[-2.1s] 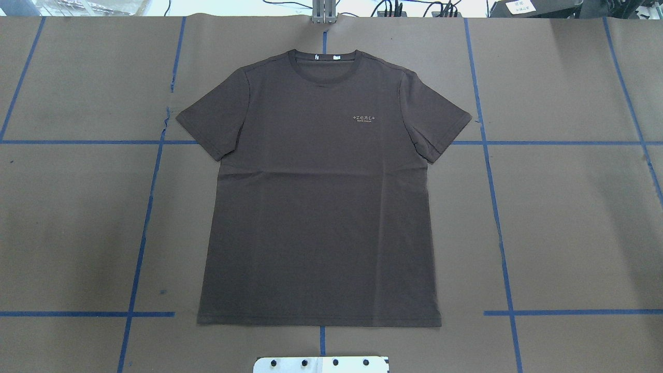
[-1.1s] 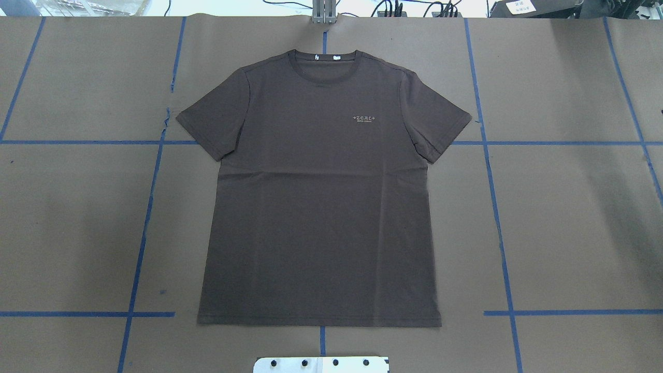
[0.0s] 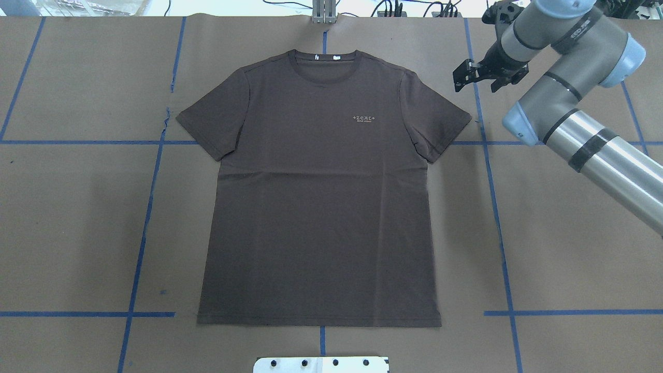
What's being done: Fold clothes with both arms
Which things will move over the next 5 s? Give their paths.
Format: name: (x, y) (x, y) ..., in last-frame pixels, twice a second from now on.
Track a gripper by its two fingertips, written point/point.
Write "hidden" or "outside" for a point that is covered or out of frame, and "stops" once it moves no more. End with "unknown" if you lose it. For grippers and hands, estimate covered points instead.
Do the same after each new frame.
robot's left gripper: outside outside outside outside outside outside outside outside (9, 35)/(48, 42) (129, 85)/(166, 84) (156, 104)/(190, 101)
robot's right gripper: (459, 88)/(492, 88) (447, 105)/(479, 106) (448, 111)/(476, 112) (456, 115)/(468, 115) (455, 109)/(455, 109) (418, 89)/(418, 89) (371, 100)/(371, 100) (361, 103)/(367, 103) (358, 100)/(392, 102) (415, 110)/(453, 112) (428, 117)/(466, 118)

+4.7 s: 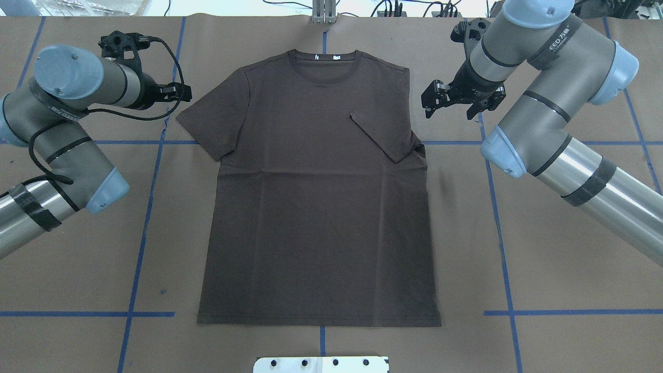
robot's left gripper: (150, 100)/(185, 97) (159, 109)/(193, 106) (167, 118)/(200, 116) (170, 120)/(199, 118) (175, 119)/(197, 118) (190, 117)/(195, 116) (215, 103)/(215, 103) (263, 98)/(263, 98) (285, 108)/(286, 108) (278, 112)/(302, 107) (240, 133)/(277, 132)
robot's right gripper: (428, 115)/(465, 117) (428, 118)/(465, 119) (428, 119)/(466, 120) (428, 119)/(466, 120) (429, 119)/(466, 120) (429, 120)/(467, 121) (430, 122)/(467, 123) (432, 126)/(469, 126) (432, 127)/(469, 127) (429, 127)/(466, 128) (414, 176)/(453, 179)

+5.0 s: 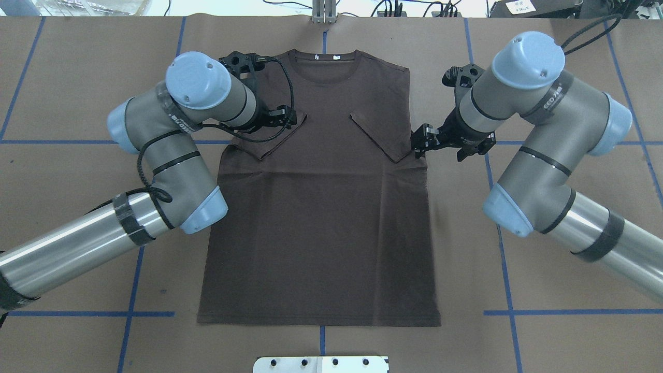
robot's left gripper: (237, 134)/(275, 133) (206, 149)/(245, 151) (201, 152)/(240, 154) (200, 153)/(238, 155) (199, 153)/(238, 155) (198, 153)/(238, 155) (198, 153)/(237, 155) (188, 175)/(228, 171) (183, 244)/(222, 233) (189, 288)/(227, 276) (190, 307)/(227, 294)
robot's right gripper: (414, 180)/(453, 183) (403, 279)/(443, 286) (414, 311)/(454, 317) (413, 314)/(453, 321) (414, 314)/(452, 320) (424, 312)/(444, 315) (433, 314)/(435, 314) (433, 310)/(434, 311) (432, 301)/(433, 302) (430, 297)/(431, 297) (430, 295)/(431, 295)

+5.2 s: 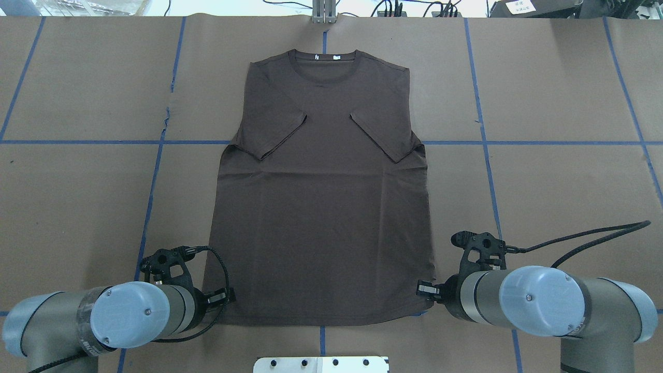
dark brown T-shirt: (322, 195) (322, 195) (321, 195) (318, 196) (316, 197) (316, 201) (334, 242) (337, 236) (333, 197) (331, 187) (326, 176)
robot's left gripper: (189, 310)/(226, 298) (189, 317)/(222, 305) (193, 322)/(220, 312) (205, 323)/(212, 321) (206, 327)/(207, 326) (212, 332)/(213, 332) (220, 363)/(222, 362) (218, 344)/(219, 344) (219, 241)/(221, 241) (219, 172)/(220, 172) (219, 136)/(220, 136)
robot's right gripper: (430, 294)/(431, 294) (432, 291)/(433, 291) (433, 289)/(434, 290) (434, 287)/(434, 288) (435, 285)/(436, 285) (445, 297)/(446, 297) (480, 350)/(481, 350) (471, 315)/(472, 315) (453, 204)/(454, 204) (437, 150)/(438, 150) (426, 119)/(427, 119)

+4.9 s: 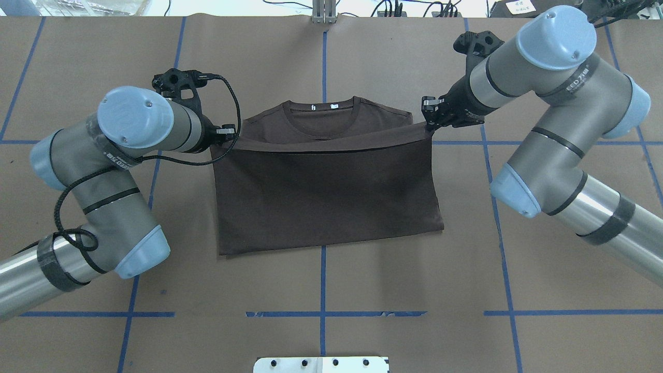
dark brown T-shirt: (326, 178) (325, 171) (326, 169) (325, 171) (325, 171) (325, 171) (325, 171) (327, 173) (367, 215) (392, 243) (400, 255)
robot's left gripper: (217, 140)/(218, 140) (216, 125)/(217, 125) (225, 118)/(226, 117) (222, 113)/(234, 111) (212, 110)/(248, 104) (219, 106)/(255, 99) (222, 104)/(259, 97) (223, 103)/(260, 96) (225, 102)/(262, 95) (232, 106)/(269, 99) (252, 181)/(290, 171)
robot's right gripper: (429, 127)/(430, 127) (420, 100)/(421, 100) (411, 91)/(412, 92) (403, 92)/(418, 96) (409, 126)/(443, 136) (413, 184)/(448, 192) (417, 200)/(441, 205) (430, 210)/(430, 210) (462, 279)/(463, 279) outside (443, 329)/(476, 333)

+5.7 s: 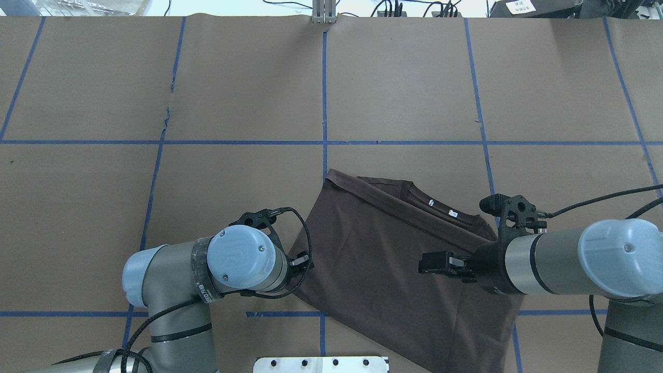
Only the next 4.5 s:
dark brown T-shirt: (410, 273) (410, 272) (399, 263) (365, 236) (333, 197) (323, 177) stops
robot's left gripper: (269, 283)/(300, 269) (279, 281)/(298, 272) (285, 258)/(286, 258) (254, 180)/(254, 180) (258, 102)/(259, 101) (265, 85)/(275, 82) (250, 83)/(283, 78) (229, 98)/(265, 92) (219, 107)/(257, 101) (218, 109)/(257, 103)
robot's right gripper: (421, 268)/(461, 276) (417, 265)/(457, 273) (418, 263)/(458, 272) (419, 261)/(458, 270) (415, 256)/(454, 265) (405, 252)/(443, 261) (403, 246)/(442, 255) (373, 237)/(414, 240) (367, 252)/(406, 247) (375, 260)/(414, 251)

